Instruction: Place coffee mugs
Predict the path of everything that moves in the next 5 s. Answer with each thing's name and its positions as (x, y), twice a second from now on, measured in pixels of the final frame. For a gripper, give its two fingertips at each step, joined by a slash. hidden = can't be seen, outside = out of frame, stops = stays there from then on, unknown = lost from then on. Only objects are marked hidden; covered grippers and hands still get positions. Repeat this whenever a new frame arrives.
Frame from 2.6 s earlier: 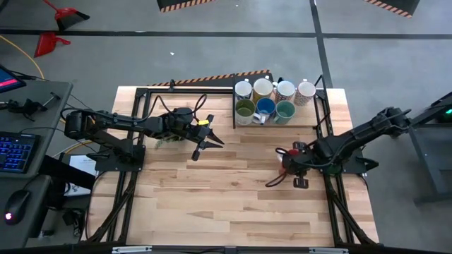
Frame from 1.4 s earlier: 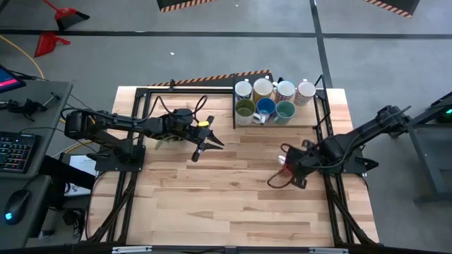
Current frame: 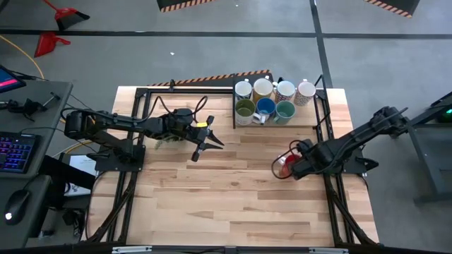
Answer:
robot's right gripper: (303, 165)/(307, 163) (301, 166)/(305, 165) (299, 169)/(304, 167) (300, 165)/(300, 165) (297, 155)/(297, 155) (279, 152)/(279, 152) (280, 159)/(280, 159) (276, 160)/(275, 159) (276, 160)/(274, 156) (278, 159)/(277, 153) (273, 167)/(273, 161)

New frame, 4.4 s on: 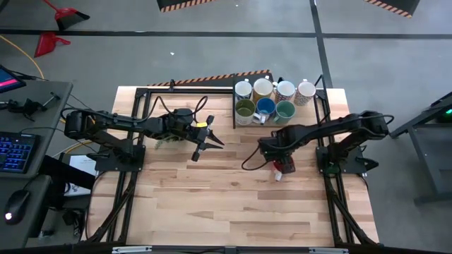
white mug with red interior: (282, 165) (283, 165) (283, 164) hidden hidden hidden (286, 158) (291, 151) (296, 139) (302, 127) (309, 117)
robot's right gripper: (280, 159)/(278, 154) (275, 165)/(275, 159) (270, 164)/(273, 159) (272, 169)/(277, 165) (273, 169)/(277, 165) (273, 171)/(278, 167) (276, 168)/(279, 165) (287, 160)/(287, 160) (293, 141)/(293, 141) (295, 125)/(295, 125) (299, 121)/(299, 121)

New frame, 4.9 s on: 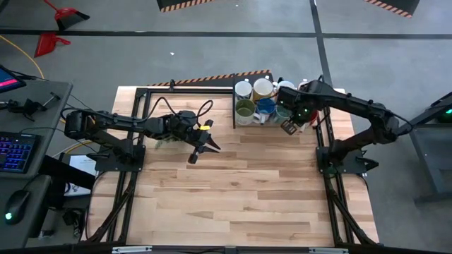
robot's left gripper: (220, 150)/(219, 152) (220, 154)/(219, 157) (221, 154)/(219, 156) (221, 154)/(219, 156) (220, 154)/(219, 157) (220, 154)/(219, 156) (220, 154)/(219, 156) (224, 147)/(223, 149) (219, 155)/(218, 157) (215, 160)/(214, 162) (215, 160)/(214, 163)
robot's right gripper: (298, 122)/(298, 122) (304, 128)/(304, 128) (302, 123)/(302, 123) (300, 118)/(300, 118) (299, 116)/(299, 116) (297, 116)/(301, 114) (299, 110)/(303, 107) (270, 137)/(271, 133) (259, 157)/(258, 152) (262, 162)/(261, 157) (264, 165)/(263, 160)

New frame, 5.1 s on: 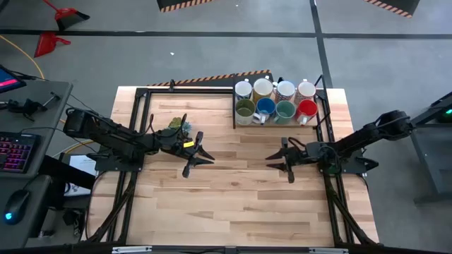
robot's left gripper: (215, 160)/(214, 163) (215, 161)/(214, 163) (215, 161)/(214, 163) (215, 161)/(214, 164) (215, 161)/(214, 164) (215, 161)/(214, 164) (215, 161)/(214, 164) (215, 161)/(214, 164) (213, 159)/(212, 161) (195, 154)/(194, 157) (176, 147)/(174, 150)
robot's right gripper: (265, 165)/(264, 160) (266, 165)/(266, 160) (268, 163)/(267, 158) (277, 157)/(276, 152) (282, 153)/(282, 148) stops

